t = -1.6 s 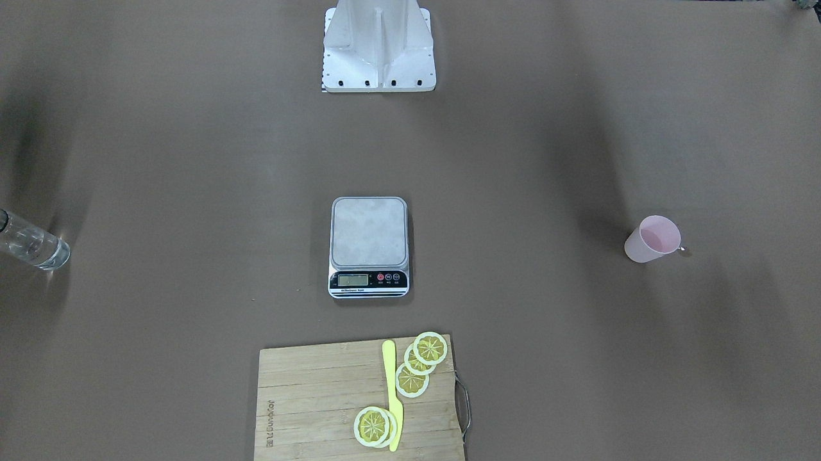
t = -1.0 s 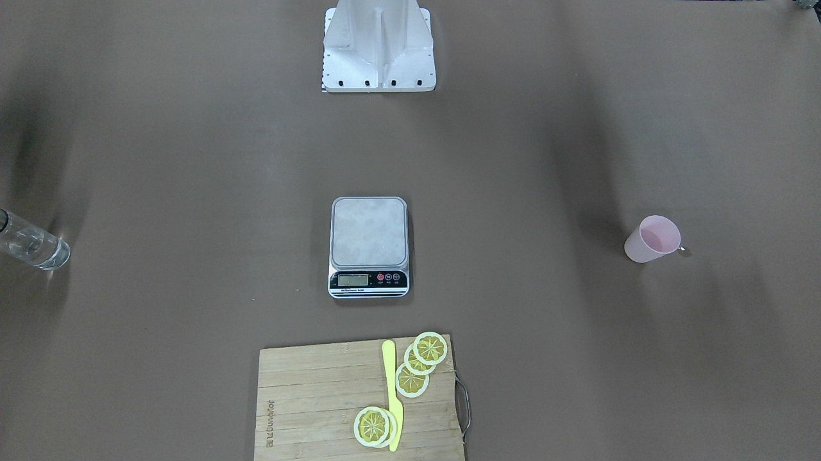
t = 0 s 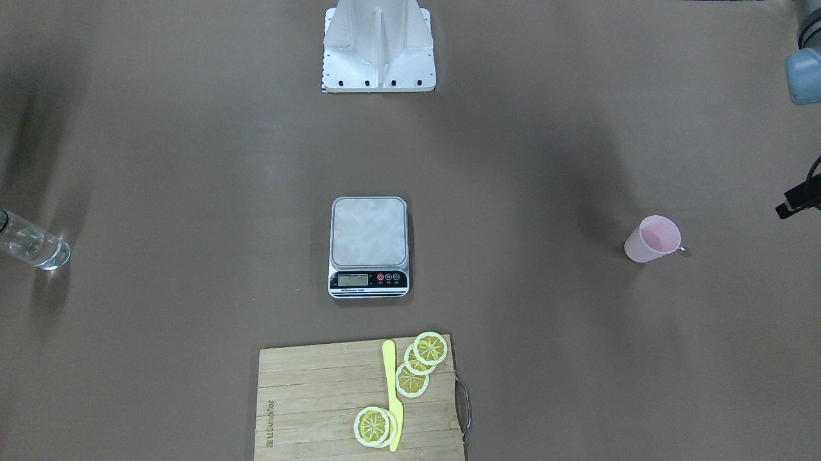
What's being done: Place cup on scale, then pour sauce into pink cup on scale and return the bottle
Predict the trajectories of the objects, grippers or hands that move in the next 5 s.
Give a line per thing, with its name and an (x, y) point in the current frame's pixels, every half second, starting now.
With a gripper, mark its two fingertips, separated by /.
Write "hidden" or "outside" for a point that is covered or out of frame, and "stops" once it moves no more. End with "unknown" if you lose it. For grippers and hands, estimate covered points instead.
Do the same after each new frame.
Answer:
pink plastic cup: (652, 239) (652, 239) (652, 239) (652, 239) (652, 239) (651, 239) (650, 238) (648, 237) (638, 236) (626, 234) (602, 229)
robot's left gripper: outside/(780, 215) (752, 218)/(707, 222) (720, 221)/(675, 224) (713, 229)/(673, 231) (694, 228)/(662, 231) (684, 229)/(657, 231) (679, 232)/(657, 234) (668, 234)/(665, 234) (661, 236)/(660, 236) (646, 230)/(645, 230) (623, 225)/(622, 225)

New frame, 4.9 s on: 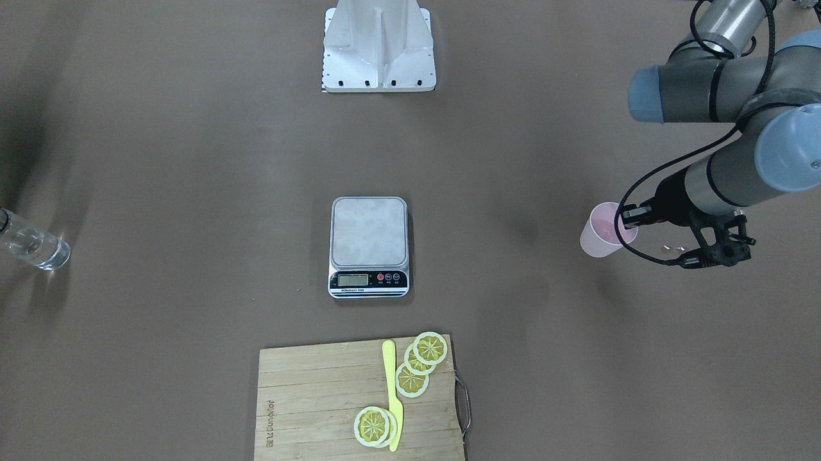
pink plastic cup: (607, 229) (559, 227) (514, 225) (472, 222) (430, 220) (401, 219) (381, 218) (370, 218) (362, 219) (355, 220) (352, 221)
clear glass bottle with metal spout: (28, 242) (28, 242) (28, 242) (28, 242) (28, 242) (30, 241) (34, 239) (55, 245) (86, 255) (116, 265) (155, 263)
robot's left gripper: (627, 225)/(625, 225) (583, 224)/(582, 224) (529, 214)/(527, 214) (479, 209)/(477, 210) (441, 212)/(440, 213) (415, 205)/(414, 205) (397, 206)/(396, 206) (382, 208)/(381, 208) (367, 205)/(366, 205) stops
robot's right gripper: outside (9, 212)/outside (15, 215)/outside (26, 218)/outside (33, 219)/outside (38, 221)/(3, 259) (43, 224)/(17, 255) (52, 222)/(26, 252) (76, 240)/(49, 272) (136, 255)/(107, 287) (170, 260)/(140, 292)

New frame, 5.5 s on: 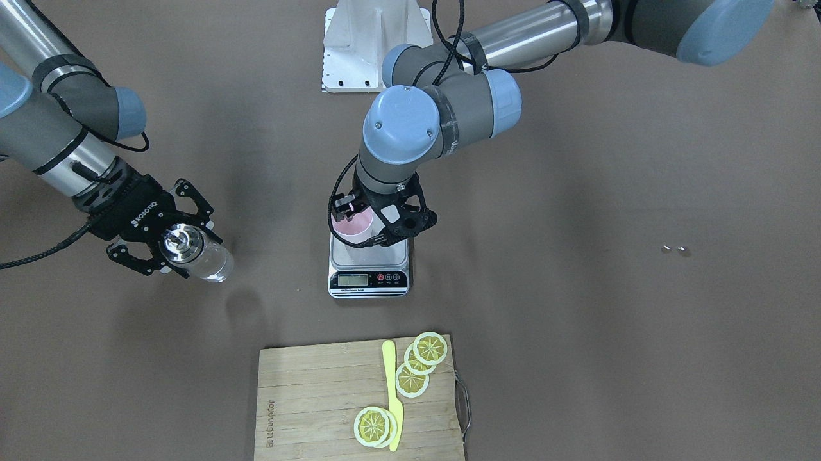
clear glass bottle with metal spout: (199, 254) (215, 238) (230, 222) (246, 207) (258, 207) (256, 210) (254, 216) (256, 224) (269, 224) stops
robot's left gripper: (383, 201)/(349, 215) (403, 198)/(358, 214) (451, 197)/(405, 211) (517, 201)/(472, 214) (600, 205)/(551, 215) (675, 215)/(623, 220) (740, 215)/(686, 216) (794, 214)/(737, 212) outside/(785, 211) outside/(805, 229) outside/(817, 237)
robot's right gripper: (216, 245)/(187, 275) (244, 224)/(214, 252) (259, 215)/(232, 241) (264, 198)/(240, 225) (275, 200)/(252, 225) (273, 202)/(251, 227) (268, 207)/(245, 231) (272, 220)/(249, 242) (286, 219)/(265, 240) (287, 216)/(267, 236) (281, 219)/(261, 238)

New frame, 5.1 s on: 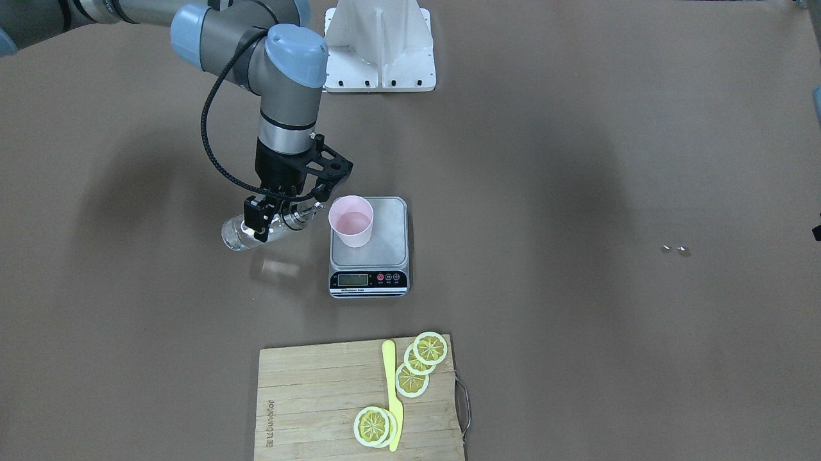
clear glass bottle with metal spout: (267, 225) (269, 224) (271, 222) (266, 216) (259, 210) (257, 207) (257, 205) stops
robot's left gripper: outside/(818, 237) outside/(817, 231) outside/(815, 224) outside/(816, 224) outside/(817, 225) outside/(818, 228) outside outside outside/(820, 217) outside outside
robot's right gripper: (281, 220)/(262, 239) (289, 219)/(270, 238) (287, 216)/(270, 235) (281, 213)/(264, 230) (271, 205)/(254, 222) (261, 202)/(244, 219) (267, 201)/(251, 218) stops

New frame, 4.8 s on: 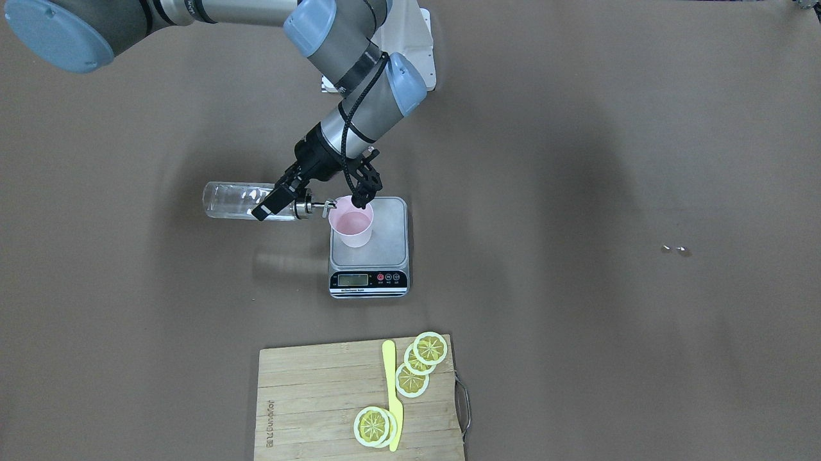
clear glass bottle with metal spout: (259, 201) (260, 198) (262, 195) (263, 192) (259, 190) (255, 187) (252, 185) (226, 196) (199, 208) (173, 221) (114, 218)
robot's right gripper: (269, 199)/(257, 216) (272, 197)/(260, 214) (276, 195)/(266, 212) (271, 190)/(262, 208) (269, 187)/(260, 205) (270, 187)/(261, 205) (261, 183)/(249, 198) (257, 188)/(242, 203) (224, 210)/(198, 225) (194, 218)/(162, 235) (142, 215)/(105, 234)

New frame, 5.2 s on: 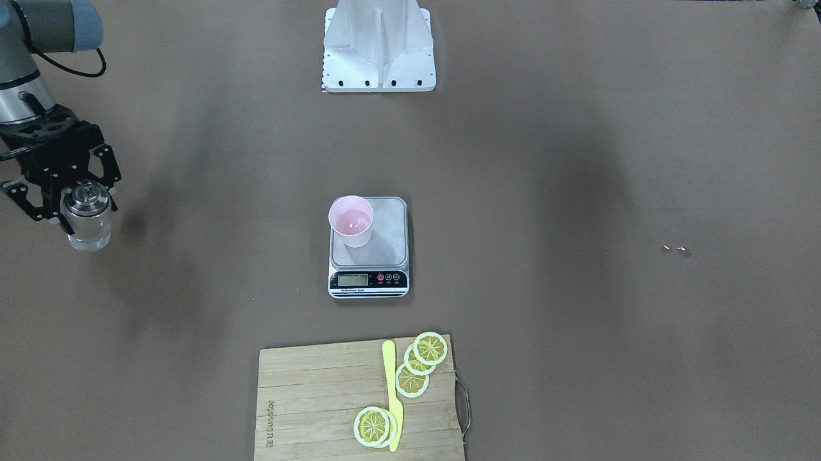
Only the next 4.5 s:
clear glass bottle with metal spout: (87, 216) (32, 218) (24, 224) (20, 231) (17, 237) (23, 242) (29, 246) (34, 248) stops
robot's right gripper: (112, 212)/(74, 232) (53, 214)/(12, 235) (34, 209)/outside (27, 211)/outside (28, 225)/outside (32, 234)/outside (37, 238)/(1, 260) (45, 240)/(11, 260) stops

